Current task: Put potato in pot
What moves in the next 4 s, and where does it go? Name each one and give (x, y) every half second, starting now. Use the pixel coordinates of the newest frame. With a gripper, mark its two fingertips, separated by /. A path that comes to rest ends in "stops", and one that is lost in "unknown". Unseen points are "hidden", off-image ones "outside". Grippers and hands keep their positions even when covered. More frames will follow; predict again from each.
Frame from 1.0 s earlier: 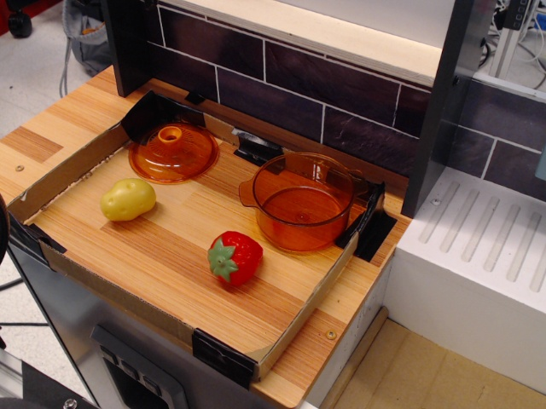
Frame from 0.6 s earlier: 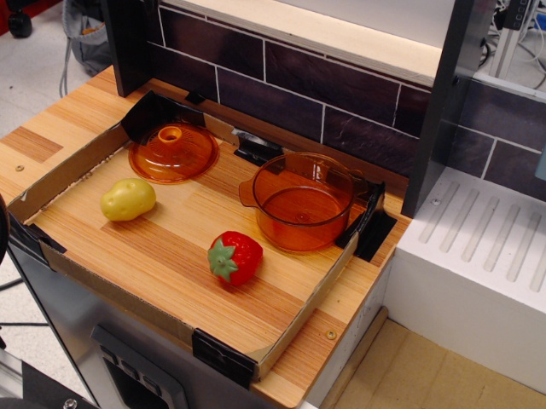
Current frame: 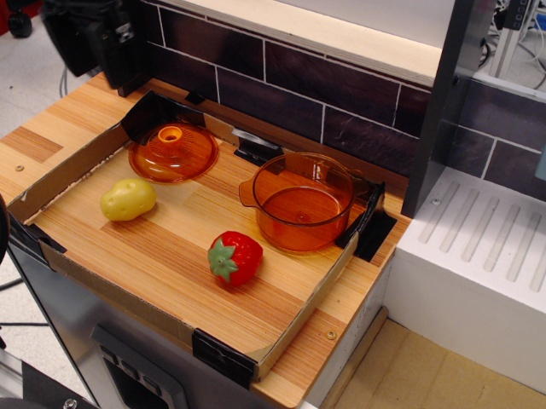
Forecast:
yellow toy potato: (128, 199) (128, 199) (128, 199) (126, 200) (125, 201) (168, 157) (212, 113) (293, 177) (303, 211)
black robot gripper: (81, 72)/(120, 84) (84, 130)/(119, 148) (87, 164)/(122, 187) (97, 179)/(129, 201) (108, 194)/(136, 215) (148, 155)/(185, 171) (189, 115)/(234, 127) (261, 158)/(311, 176) (266, 153)/(319, 170)

